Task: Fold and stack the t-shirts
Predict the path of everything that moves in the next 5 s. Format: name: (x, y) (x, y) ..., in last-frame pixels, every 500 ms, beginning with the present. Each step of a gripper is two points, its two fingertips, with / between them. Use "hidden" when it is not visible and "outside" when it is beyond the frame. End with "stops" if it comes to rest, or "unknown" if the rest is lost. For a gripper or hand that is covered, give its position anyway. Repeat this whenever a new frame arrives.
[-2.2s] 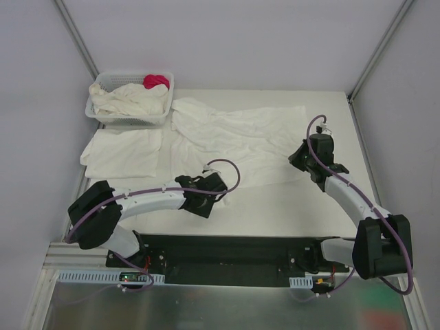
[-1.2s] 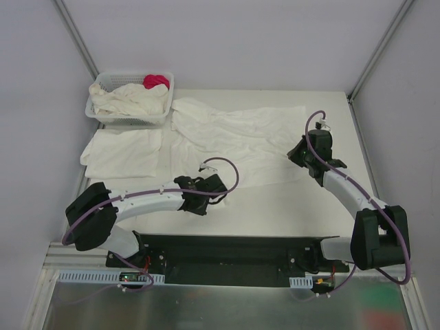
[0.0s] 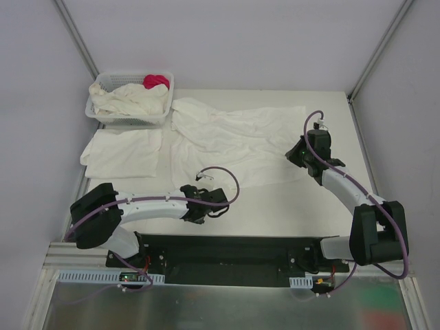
robot's left gripper: (186, 213)/(192, 215) (191, 208)/(196, 210) (189, 207)/(195, 209) (190, 209)/(190, 209) (202, 183)/(202, 184) (198, 153)/(199, 153) (182, 97)/(183, 98) (179, 85)/(180, 85) (184, 90)/(185, 90) stops
robot's right gripper: (287, 154)/(287, 154) (287, 154)/(287, 154) (288, 152)/(288, 152) (290, 153)/(290, 153) (289, 159)/(291, 160) (303, 152)/(308, 156) (299, 162)/(305, 167) (275, 173)/(281, 176) (258, 198)/(264, 200) (256, 204)/(262, 205) (254, 199)/(261, 200)

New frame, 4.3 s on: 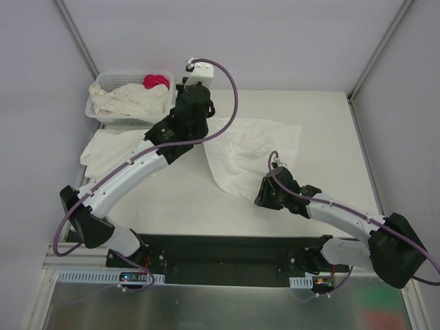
white t-shirt with robot arm print: (242, 145) (242, 145) (241, 144) (240, 143) (238, 139) (237, 138) (237, 138) (235, 134) (234, 131) stops
robot's left gripper: (184, 90)/(185, 90) (184, 90)/(185, 90) (186, 93)/(187, 93) (187, 98)/(188, 98) (187, 105)/(188, 105) (182, 106)/(183, 106) (182, 105)/(183, 105) (182, 93)/(183, 93) (184, 62)/(185, 62) (184, 66)/(185, 66) (185, 73)/(186, 73)
robot's right gripper: (256, 202)/(262, 203) (255, 201)/(262, 203) (257, 195)/(258, 195) (276, 174)/(276, 174) (295, 141)/(296, 141) (289, 132)/(292, 134) (300, 141)/(302, 142) (279, 155)/(280, 155) (258, 162)/(259, 162) (263, 158)/(265, 159) (276, 145)/(278, 146)

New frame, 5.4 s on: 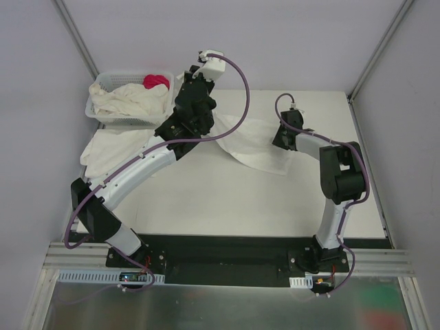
white t-shirt with robot arm print: (236, 131) (238, 133) (238, 133) (237, 133) (234, 134) (233, 135) (236, 136) (231, 139) (221, 143) (211, 157) (202, 169)
robot's left gripper: (185, 74)/(186, 74) (186, 75)/(187, 76) (186, 76)/(187, 76) (183, 78)/(184, 78) (180, 78)/(181, 78) (179, 79)/(180, 79) (177, 83)/(178, 84) (169, 83)/(170, 83) (154, 77)/(155, 77) (152, 84)/(153, 84) (157, 88)/(158, 88)
robot's right gripper: (276, 143)/(279, 144) (279, 146)/(283, 148) (279, 145)/(283, 147) (278, 143)/(283, 145) (279, 147)/(279, 147) (281, 147)/(281, 147) (299, 129)/(299, 129) (326, 107)/(326, 107) (352, 98)/(352, 98) (280, 135)/(280, 135) (235, 168)/(238, 168)

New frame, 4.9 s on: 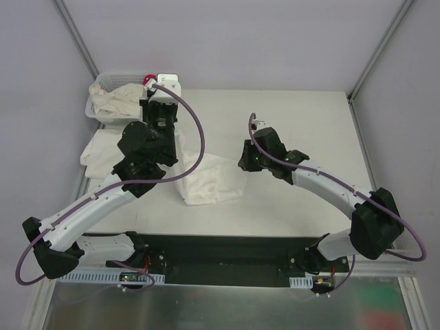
white t-shirt with robot arm print: (202, 169) (202, 169) (202, 169) (202, 169) (202, 169) (202, 169) (202, 169) (203, 168) (205, 164) (217, 146) (237, 125)
robot's left gripper: (155, 86)/(156, 86) (158, 89)/(159, 89) (159, 89)/(160, 89) (159, 88)/(160, 88) (159, 88)/(160, 88) (159, 87)/(160, 88) (159, 88)/(160, 88) (159, 89)/(160, 89) (161, 93)/(162, 93) (160, 95)/(161, 95) (165, 60)/(166, 60)
robot's right gripper: (239, 164)/(241, 164) (222, 192)/(226, 191) (218, 202)/(223, 201) (213, 199)/(219, 198) (211, 197)/(217, 195) (215, 196)/(218, 195) (214, 194)/(217, 193) (215, 193)/(215, 193) (240, 165)/(240, 165) (286, 139)/(286, 139) (331, 82)/(331, 82)

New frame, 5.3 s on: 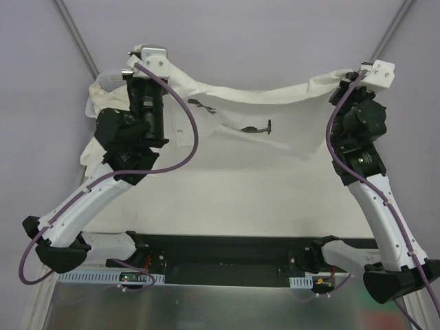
white t-shirt with robot arm print: (247, 114) (244, 133) (237, 141) (237, 108) (242, 83) (255, 101) (252, 127) (238, 127) (245, 90) (250, 53) (243, 59)
robot's left gripper: (144, 47)/(146, 47) (127, 42)/(128, 42) (167, 39)/(168, 39) (167, 46)/(168, 46) (160, 2)/(161, 3) (158, 26)/(160, 27) (84, 28)/(86, 28) (78, 27)/(80, 28) outside outside (135, 64)/(136, 64)
robot's right gripper: (351, 73)/(351, 73) (370, 79)/(370, 79) (328, 73)/(328, 73) (326, 71)/(326, 71) (336, 58)/(336, 58) (365, 67)/(365, 67) (434, 73)/(434, 73) outside outside (362, 3)/(362, 3) (378, 69)/(378, 69)

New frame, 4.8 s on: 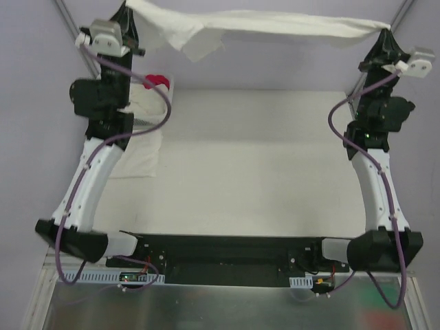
white t-shirt with robot arm print: (247, 29) (235, 119) (232, 138) stops
robot's left gripper: outside/(128, 0) (142, 115)/(148, 115) (134, 111)/(140, 111) (165, 121)/(172, 122) (183, 151)/(191, 151) (181, 156)/(188, 156) (183, 155)/(190, 155) (168, 155)/(174, 153) (176, 156)/(182, 154) (181, 156)/(185, 155) (186, 154)/(188, 154)
robot's right gripper: (386, 27)/(386, 27) (349, 124)/(355, 126) (352, 120)/(359, 123) (311, 133)/(316, 136) (299, 162)/(306, 164) (293, 166)/(300, 169) (295, 161)/(301, 164) stops

